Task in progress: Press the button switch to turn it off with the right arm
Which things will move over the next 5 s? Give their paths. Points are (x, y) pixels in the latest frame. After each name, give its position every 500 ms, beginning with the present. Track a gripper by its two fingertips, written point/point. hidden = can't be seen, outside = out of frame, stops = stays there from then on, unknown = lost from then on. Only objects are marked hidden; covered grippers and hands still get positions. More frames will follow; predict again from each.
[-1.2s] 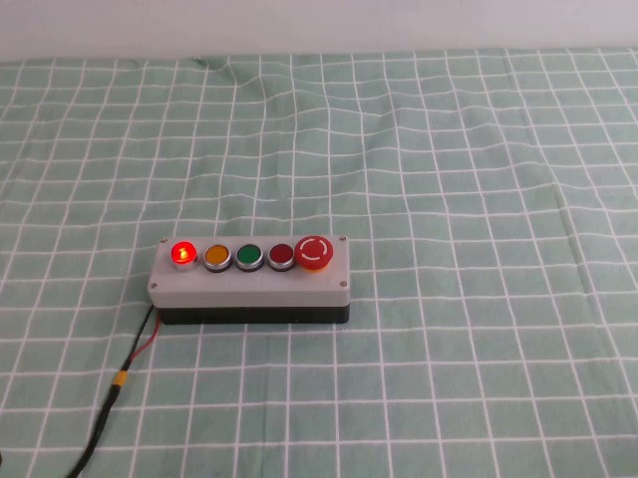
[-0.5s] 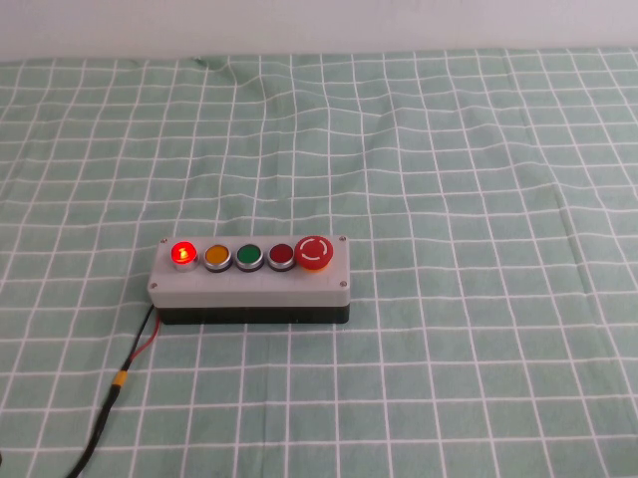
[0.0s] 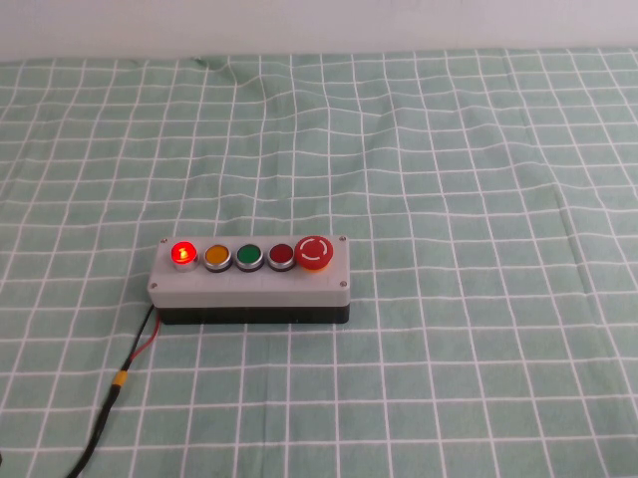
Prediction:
robot's right gripper: outside outside outside outside outside outside (518, 214)/(518, 214) (273, 160)/(273, 160) (164, 202)/(164, 202) (177, 251)/(177, 251) (179, 75)/(179, 75)

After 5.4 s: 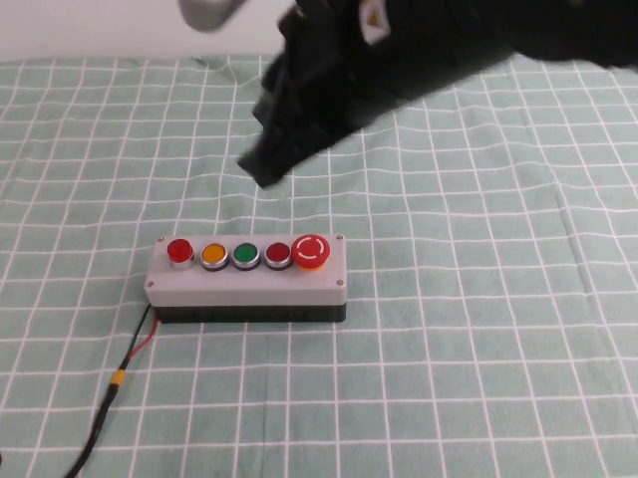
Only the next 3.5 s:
robot's right gripper: (262, 116)/(262, 116) (329, 211)/(329, 211) (351, 238)/(351, 238) (316, 154)/(316, 154) (531, 41)/(531, 41) outside outside outside

